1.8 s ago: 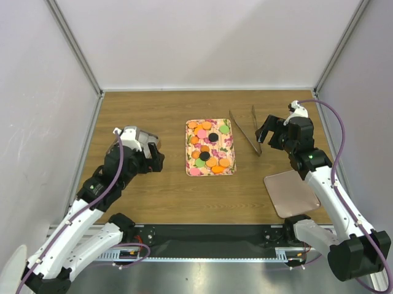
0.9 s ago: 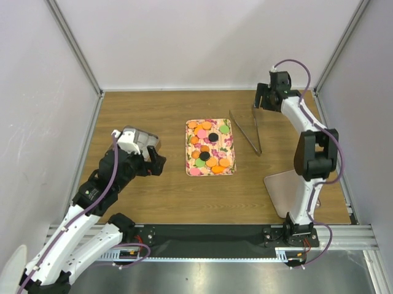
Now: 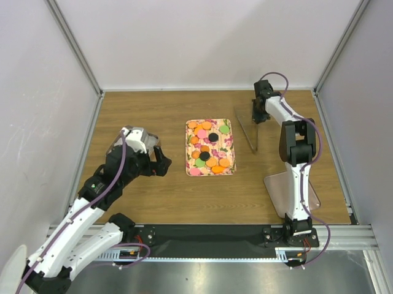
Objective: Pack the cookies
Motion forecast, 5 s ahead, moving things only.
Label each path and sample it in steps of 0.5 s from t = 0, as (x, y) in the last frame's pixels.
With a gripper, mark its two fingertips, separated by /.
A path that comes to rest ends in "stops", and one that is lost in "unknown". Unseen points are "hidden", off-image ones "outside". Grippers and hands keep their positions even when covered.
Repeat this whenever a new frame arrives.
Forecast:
metal tongs: (251, 129) (254, 102) (211, 103) (199, 112) (199, 112) (198, 113) (200, 115) (199, 119) (193, 127) (192, 143) (200, 146)
robot's left gripper: (150, 158)/(170, 160) (178, 140)/(193, 142) (197, 130)/(203, 132) (199, 130)/(203, 132) (200, 132)/(203, 133) (200, 132)/(202, 133) (200, 133)/(202, 134) (199, 135)/(202, 135) (189, 143)/(195, 143) (184, 156)/(193, 157) (192, 155)/(200, 157)
robot's right gripper: (259, 123)/(259, 123) (259, 100)/(259, 100) (212, 98)/(212, 98) (198, 106)/(198, 106) (197, 103)/(197, 103) (197, 104)/(197, 104) (200, 105)/(200, 107) (217, 110)/(218, 114) (245, 125)/(253, 130) (249, 135)/(259, 136) (250, 137)/(261, 138)

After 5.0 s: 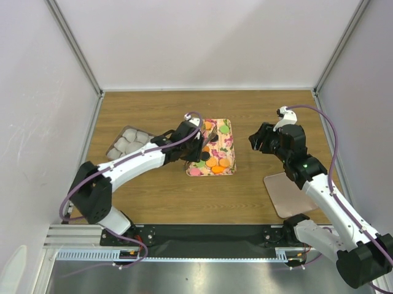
metal tongs: (200, 146) (201, 149) (202, 151) (203, 151) (200, 145) (151, 139) (134, 143) (130, 146) (130, 147) (131, 147) (150, 140)
black round cookie: (213, 137) (213, 137) (213, 137) hidden (213, 126) hidden hidden hidden hidden hidden hidden
robot's left gripper: (192, 155)/(200, 157) (195, 155)/(203, 157) (197, 158)/(205, 161) (196, 158)/(203, 161) (195, 150)/(201, 152) (149, 150)/(156, 150) (129, 152)/(136, 150) (127, 155)/(134, 153) (127, 156)/(134, 153) (126, 156)/(135, 153) (127, 152)/(136, 149)

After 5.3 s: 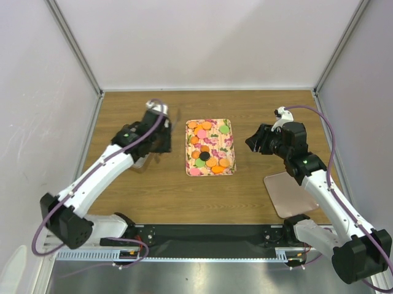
metal tongs: (165, 135) (188, 144) (193, 146) (197, 147) (197, 148) (196, 149) (196, 149) (196, 148) (191, 140) (153, 144) (139, 147)
robot's left gripper: (161, 145)/(170, 146) (185, 155)/(193, 157) (188, 153)/(197, 155) (191, 155)/(199, 157) (192, 156)/(200, 159) (192, 156)/(200, 159) (192, 156)/(200, 159) (193, 156)/(200, 158) (188, 147)/(194, 149) (140, 157)/(147, 156) (135, 157)/(142, 155)

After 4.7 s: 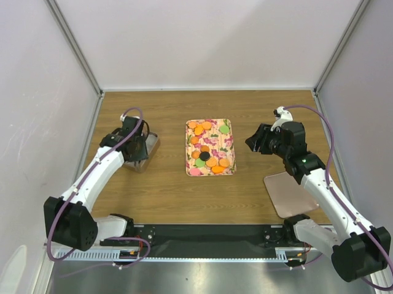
metal tongs: (140, 146) (139, 148) (139, 148) (139, 145) (155, 146) (187, 162) (192, 169) (193, 170) (194, 171) (194, 171) (178, 158)
robot's left gripper: (137, 159)/(144, 157) (134, 157)/(141, 156) (135, 156)/(142, 155) (135, 155)/(143, 154) (148, 151)/(157, 150) (179, 169)/(188, 172) (185, 174)/(195, 177) (186, 176)/(196, 179) (187, 176)/(196, 180) (187, 177)/(195, 180) (180, 168)/(187, 170)

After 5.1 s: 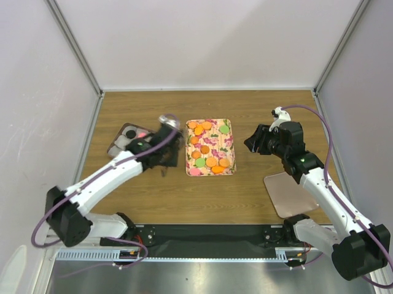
metal tongs: (173, 153) (146, 145) (147, 146) (148, 151) (148, 152) (151, 146) (166, 140) (187, 151) stops
black round cookie: hidden (146, 128) (149, 128) (151, 135) (152, 138) hidden hidden hidden hidden hidden hidden
robot's left gripper: (168, 159)/(174, 160) (139, 151)/(146, 150) (142, 154)/(149, 152) (143, 159)/(150, 158) (143, 160)/(152, 158) (142, 159)/(151, 157) (167, 149)/(177, 150) (180, 157)/(190, 159) (180, 156)/(190, 158) (181, 159)/(190, 160) (181, 159)/(189, 161)

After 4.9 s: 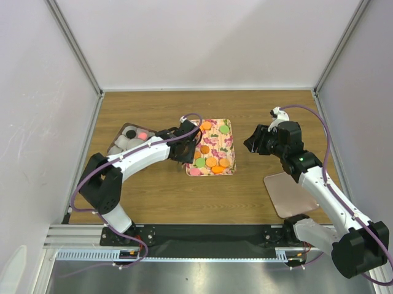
metal tongs: (187, 153) (187, 154) (179, 148) (152, 145) (123, 153) (122, 157) (122, 156) (122, 156) (121, 150) (152, 140) (185, 144)
orange round cookie: hidden hidden hidden (156, 128) hidden hidden hidden hidden hidden hidden (123, 145)
robot's left gripper: (181, 159)/(189, 161) (181, 160)/(188, 161) (179, 157)/(185, 158) (152, 152)/(159, 152) (121, 163)/(128, 160) (119, 164)/(126, 161) (119, 164)/(126, 162) (118, 162)/(126, 160) (119, 160)/(127, 157) (147, 152)/(156, 152) (179, 153)/(188, 154)

